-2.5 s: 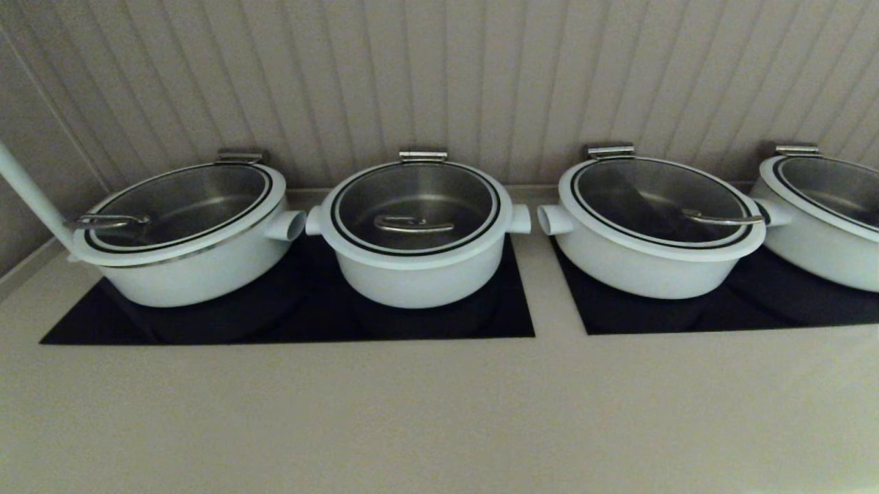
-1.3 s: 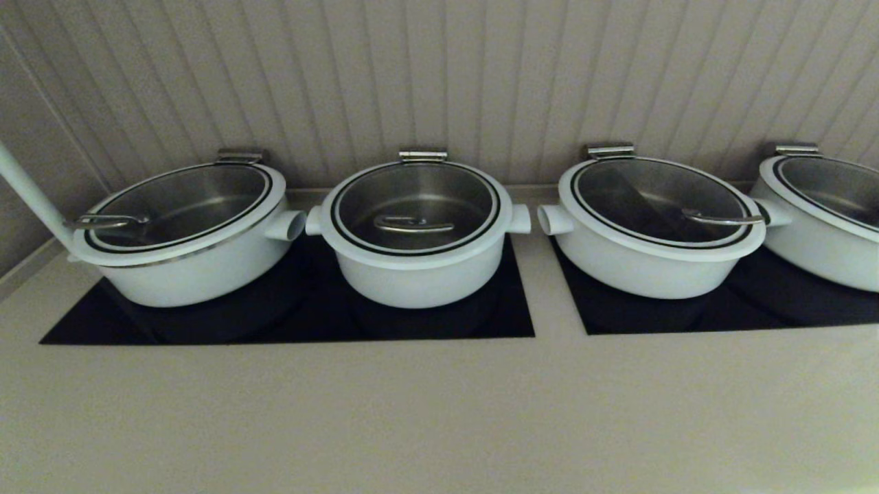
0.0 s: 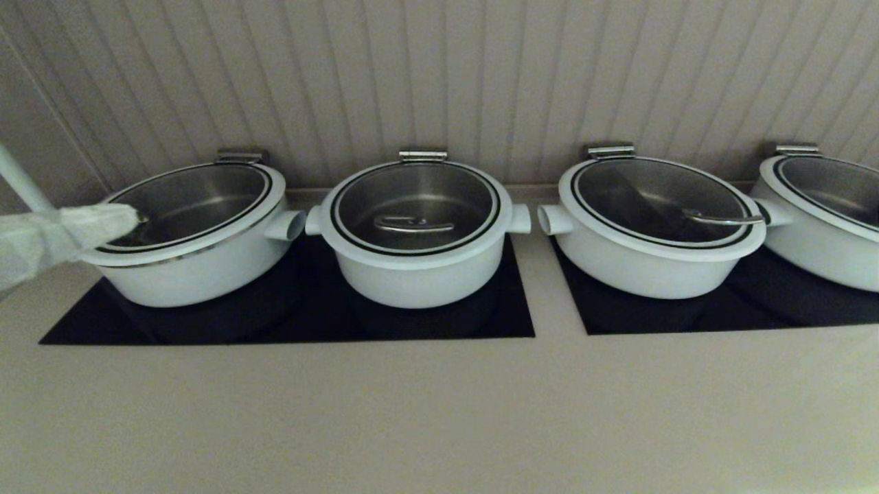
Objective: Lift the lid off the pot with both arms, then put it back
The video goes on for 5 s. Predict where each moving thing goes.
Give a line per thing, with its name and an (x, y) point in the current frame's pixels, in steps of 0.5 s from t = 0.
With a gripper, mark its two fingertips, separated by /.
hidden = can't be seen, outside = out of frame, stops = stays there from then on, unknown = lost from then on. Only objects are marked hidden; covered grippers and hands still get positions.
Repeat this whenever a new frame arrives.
white-rimmed glass pot lid with metal handle: (416, 210) (416, 210) (416, 210) (416, 210) (416, 210) (416, 210) (416, 210) (416, 210) (416, 208) (416, 201) (416, 191)
robot's left gripper: (138, 195)/(140, 196) (288, 214)/(290, 215) (346, 239)/(348, 240) (377, 258)/(378, 258) (398, 254)/(400, 255) (400, 255)/(402, 256) (408, 235)/(410, 236) (407, 226)/(409, 227) (408, 225)/(409, 225) (409, 202)/(411, 203) (413, 174)/(415, 174)

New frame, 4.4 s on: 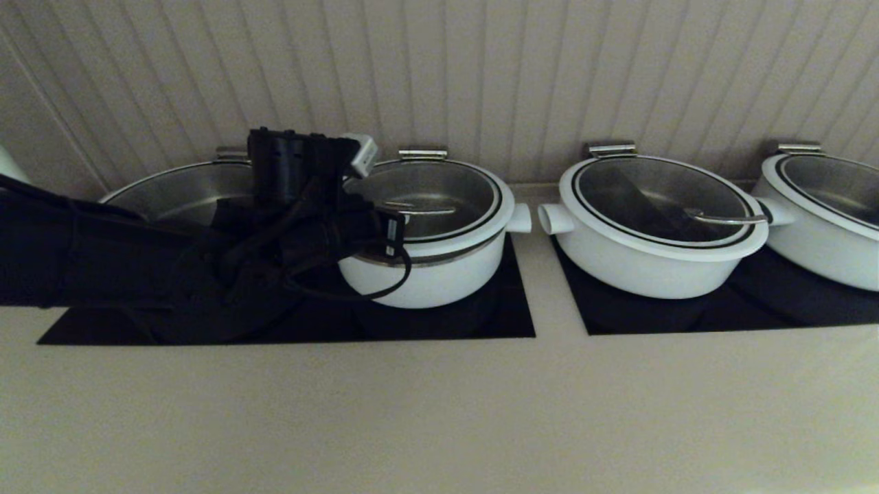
white-rimmed glass pot lid with metal handle: (416, 203) (416, 192) (416, 187) stops
robot's left gripper: (409, 207)/(411, 208) (413, 177)/(414, 178) (414, 165)/(416, 166) (414, 165)/(416, 166) (414, 166)/(416, 166) (412, 166)/(414, 167) stops
robot's right gripper: outside outside outside outside (761, 322)/(763, 319) (593, 282)/(594, 280) (489, 265)/(490, 263) (476, 255)/(477, 253) (468, 235)/(470, 233) (462, 218)/(463, 216) (465, 201)/(466, 200)

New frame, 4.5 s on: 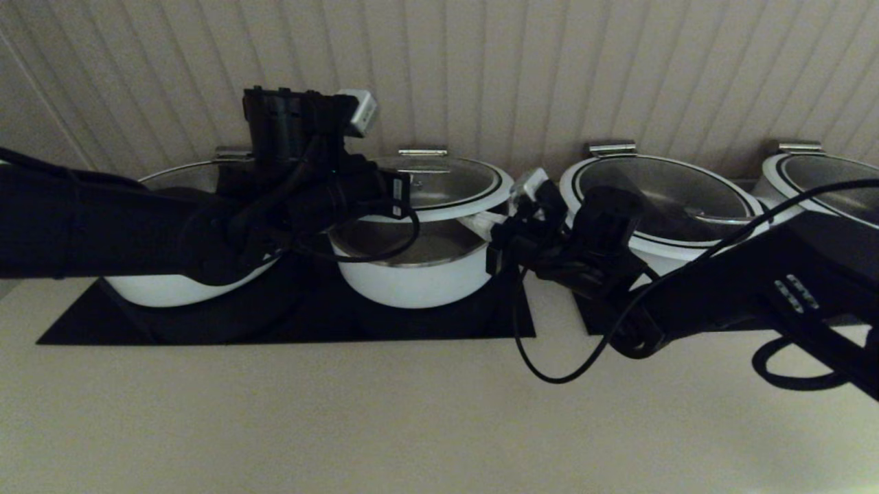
robot's left gripper: (406, 167)/(408, 167) (407, 168)/(409, 168) (399, 184)/(401, 184) (388, 178)/(390, 179) (372, 162)/(374, 162) (356, 148)/(359, 148) (321, 159)/(324, 160) (295, 198)/(297, 198) (302, 227)/(304, 228) (340, 220)/(342, 220) (360, 197)/(363, 197)
robot's right gripper: (462, 216)/(463, 215) (465, 200)/(467, 198) (470, 187)/(471, 186) (471, 185)/(472, 184) (471, 184)/(473, 182) (469, 185)/(471, 183) (470, 182)/(471, 181) (470, 180)/(472, 179) stops

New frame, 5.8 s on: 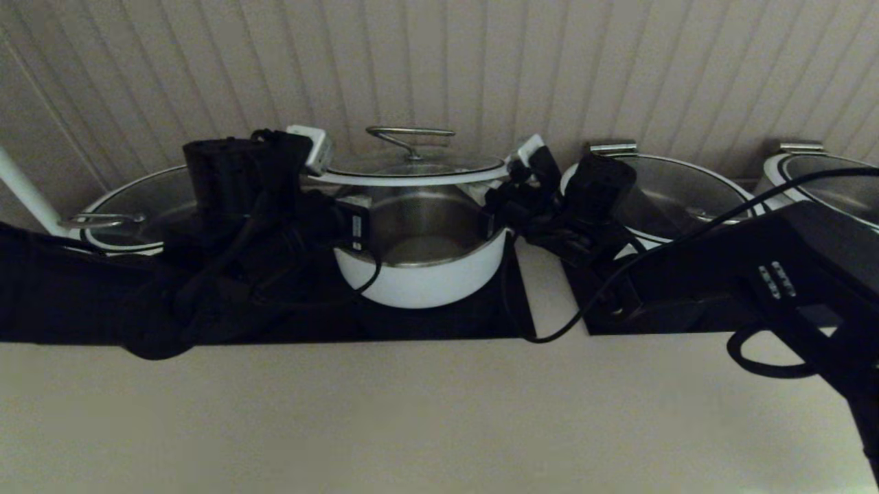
robot's left gripper: (369, 193)/(371, 193) (373, 179)/(375, 180) (374, 180)/(376, 181) (374, 175)/(376, 176) (369, 173)/(371, 173) stops
robot's right gripper: (457, 177)/(459, 176) (458, 181)/(460, 180) (458, 204)/(459, 203) (478, 235)/(480, 233) (518, 274)/(519, 271) (615, 273)/(617, 271) (721, 319)/(724, 318) (793, 340)/(796, 339) (819, 387)/(823, 387) outside outside

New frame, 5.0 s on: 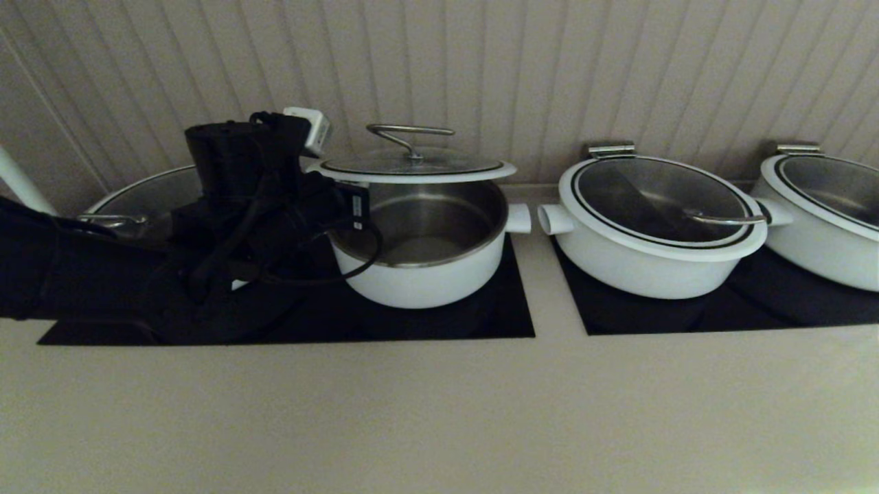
white-rimmed glass pot lid with metal handle: (412, 166) (412, 166) (412, 166) (412, 166) (412, 163) (412, 159) (412, 152) (413, 144) (414, 135) (415, 125) (414, 117)
robot's left gripper: (366, 171)/(368, 171) (365, 170)/(367, 170) (362, 170)/(364, 171) (361, 171)/(364, 171) (361, 168)/(363, 168) (359, 163)/(361, 163) (359, 143)/(361, 144) (359, 131)/(361, 132) (352, 119)/(355, 120) (349, 96)/(352, 96) (350, 85)/(352, 85)

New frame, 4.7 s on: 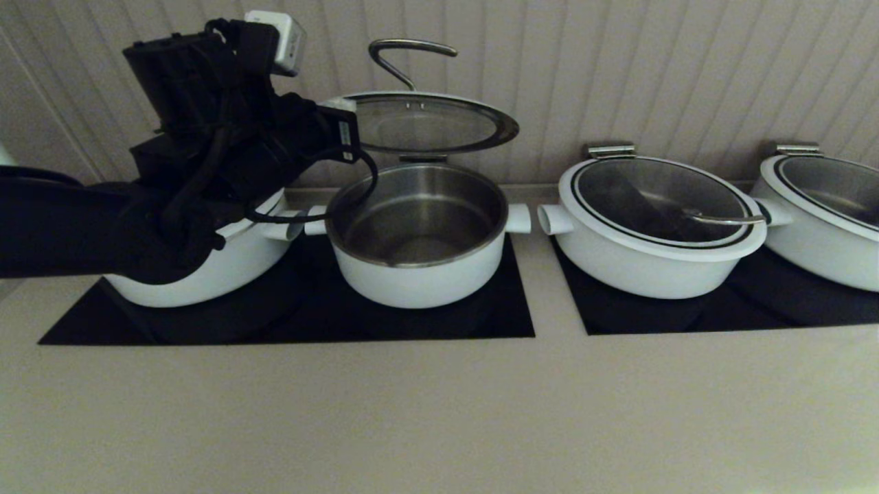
white-rimmed glass pot lid with metal handle: (415, 122) (414, 115) (414, 107) (413, 100) (413, 94) stops
robot's left gripper: (349, 91)/(352, 91) (348, 75)/(351, 76) (346, 60)/(348, 60) (344, 53)/(347, 54) (347, 40)/(349, 40) (343, 14)/(345, 14) (347, 23)/(350, 24) (350, 31)/(353, 31) (339, 30)/(341, 31) (324, 74)/(327, 75) (292, 42)/(294, 43)

